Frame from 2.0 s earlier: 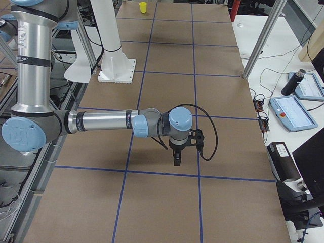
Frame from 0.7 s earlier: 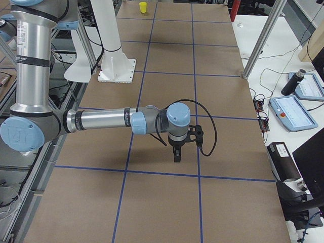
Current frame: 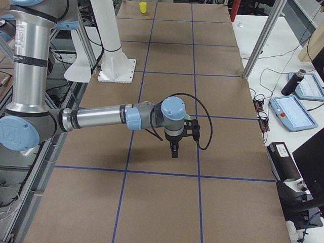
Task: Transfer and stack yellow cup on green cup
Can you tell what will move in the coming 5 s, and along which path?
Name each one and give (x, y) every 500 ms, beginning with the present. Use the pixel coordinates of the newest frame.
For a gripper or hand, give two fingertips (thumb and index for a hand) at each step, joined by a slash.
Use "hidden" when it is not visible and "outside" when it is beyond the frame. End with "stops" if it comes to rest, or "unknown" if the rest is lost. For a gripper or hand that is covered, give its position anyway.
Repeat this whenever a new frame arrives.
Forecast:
human hand: outside outside outside outside (316, 10)/(311, 11) (313, 11)/(309, 12) (311, 11)/(307, 13) (309, 11)/(305, 13) stops
robot's left gripper: outside/(176, 1) outside outside outside/(162, 1) outside/(160, 1) (149, 1)/(157, 2) (146, 5)/(154, 6) (146, 9)/(154, 9) (145, 7)/(152, 7) stops

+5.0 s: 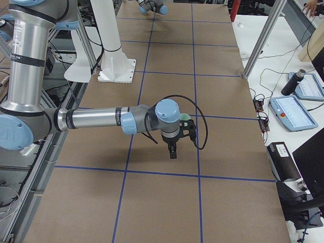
robot's left gripper: (144, 7)/(150, 6) (143, 7)/(150, 6) (142, 8)/(149, 7) (141, 8)/(148, 7) (141, 8)/(147, 6) (140, 8)/(147, 7) (139, 8)/(146, 7) (139, 8)/(145, 7) (139, 7)/(143, 6) (137, 3)/(142, 3) outside

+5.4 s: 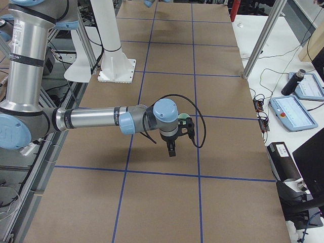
yellow cup: hidden hidden hidden hidden hidden (209, 23) (206, 33) (196, 40) (188, 45) (182, 47) (176, 50)
robot's left gripper: outside outside outside/(189, 0) (199, 2)/(205, 4) (208, 9)/(212, 11) (209, 24)/(212, 27) (208, 34)/(208, 37) (200, 43)/(196, 45) (190, 48)/(184, 48) (185, 50)/(178, 50) (179, 53)/(172, 53)
robot's right gripper: (170, 136)/(173, 153) (170, 136)/(172, 153) (170, 137)/(172, 154) (170, 138)/(171, 155) (171, 137)/(173, 154) (174, 132)/(175, 149) (179, 117)/(179, 133) (182, 106)/(185, 121) (186, 90)/(190, 104) (189, 73)/(193, 85) (186, 60)/(189, 72)

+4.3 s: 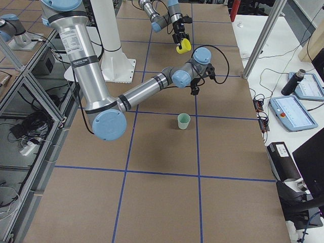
yellow cup: (184, 47) (178, 49) (172, 52) hidden hidden hidden hidden (166, 56) stops
robot's left gripper: (187, 49)/(181, 50) (180, 53)/(173, 53) (175, 55)/(169, 55) (170, 58)/(163, 58) (170, 60)/(162, 60) stops
robot's right gripper: (189, 79)/(193, 91) (187, 63)/(191, 74) (185, 58)/(188, 70) (181, 55)/(184, 67) (176, 54)/(179, 65) (170, 55)/(172, 65) (169, 57)/(171, 67) (170, 58)/(171, 66) (169, 59)/(170, 66) (169, 61)/(169, 65) (169, 62)/(169, 64)

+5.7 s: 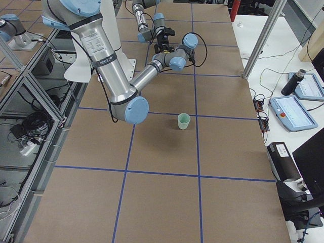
yellow cup: (166, 57) (166, 58) hidden hidden (193, 77) (203, 86) (198, 96) (193, 105) (188, 111) (185, 112) (184, 113)
robot's left gripper: (171, 60)/(161, 59) (172, 59)/(162, 58) (174, 59)/(164, 58) (180, 55)/(170, 55) (191, 51)/(183, 52) (201, 45)/(195, 49) (204, 39)/(200, 44) (205, 36)/(202, 42) stops
robot's right gripper: (169, 63)/(169, 64) (169, 65)/(169, 65) (171, 68)/(171, 69) (181, 75)/(181, 75) (197, 77)/(197, 77) (206, 89)/(206, 89) (200, 107)/(201, 108) (195, 113)/(196, 113) (190, 112)/(191, 113) (189, 114)/(189, 114) (187, 115)/(187, 115)

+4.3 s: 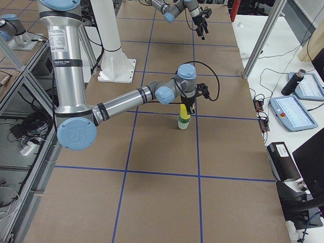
yellow cup: (185, 112) (184, 113) (183, 113) (183, 114) (184, 115) (184, 116) (183, 117) (183, 119) (183, 119) (183, 119) hidden
robot's left gripper: (207, 34)/(203, 40) (207, 34)/(203, 40) (207, 34)/(203, 40) (207, 34)/(203, 40) (207, 34)/(203, 40) (207, 34)/(203, 40) (209, 29)/(205, 35) (214, 12)/(209, 19) outside/(205, 3) outside outside
robot's right gripper: (189, 113)/(189, 114) (188, 115)/(188, 115) (187, 115)/(187, 115) (187, 116)/(187, 117) (187, 117)/(187, 117) (186, 113)/(189, 120) (187, 112)/(191, 123) (188, 117)/(192, 129) (193, 124)/(197, 137) (192, 131)/(194, 146) (185, 138)/(186, 155)

